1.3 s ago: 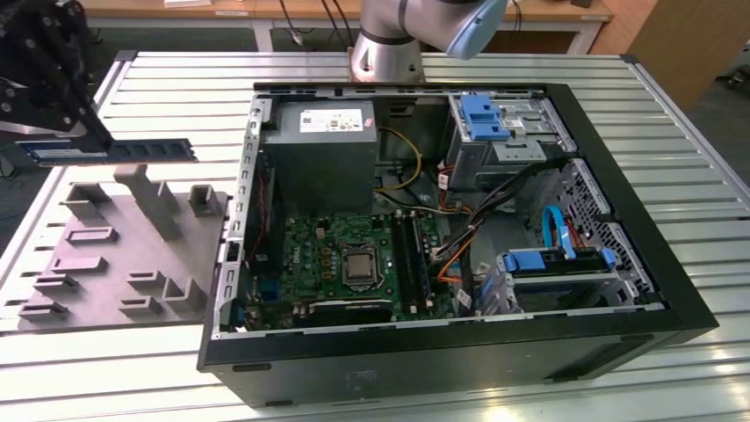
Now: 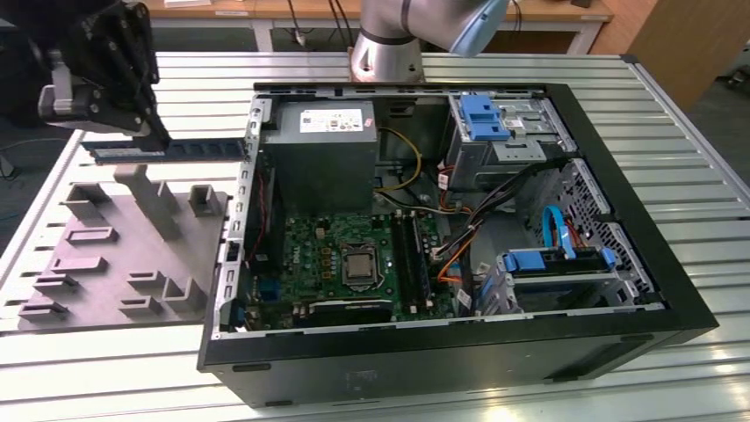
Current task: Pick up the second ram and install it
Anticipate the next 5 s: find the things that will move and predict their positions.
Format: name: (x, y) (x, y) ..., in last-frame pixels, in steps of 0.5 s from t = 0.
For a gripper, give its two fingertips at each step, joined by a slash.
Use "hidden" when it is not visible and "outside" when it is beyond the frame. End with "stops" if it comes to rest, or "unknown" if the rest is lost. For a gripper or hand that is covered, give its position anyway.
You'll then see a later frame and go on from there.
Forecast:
blue RAM stick: (168, 151) (188, 151) (209, 151) (230, 150) (250, 150) (270, 150) (290, 150) (304, 153) (316, 156) (329, 160) (340, 164)
gripper: (159, 152)/(159, 154) (180, 152)/(180, 154) (201, 151)/(200, 153) (222, 151)/(222, 153) (243, 151)/(243, 153) (264, 151)/(264, 153) (284, 151)/(284, 153) (304, 152)/(303, 154) (317, 154)/(317, 156) (331, 160)/(331, 161) (336, 166)/(336, 168)

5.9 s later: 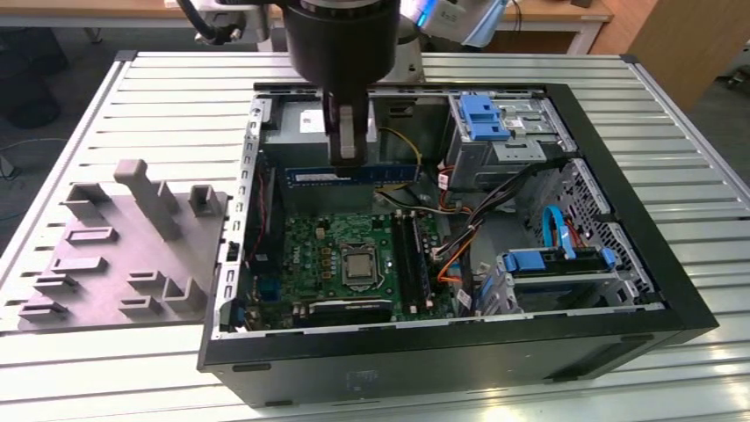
blue RAM stick: (353, 176) (354, 182) (355, 187) (356, 192) (358, 195) (361, 197) stops
gripper: (348, 176)/(348, 178) (350, 182)/(350, 184) (351, 188)/(351, 190) (351, 193)/(351, 195) (354, 196)/(354, 198) stops

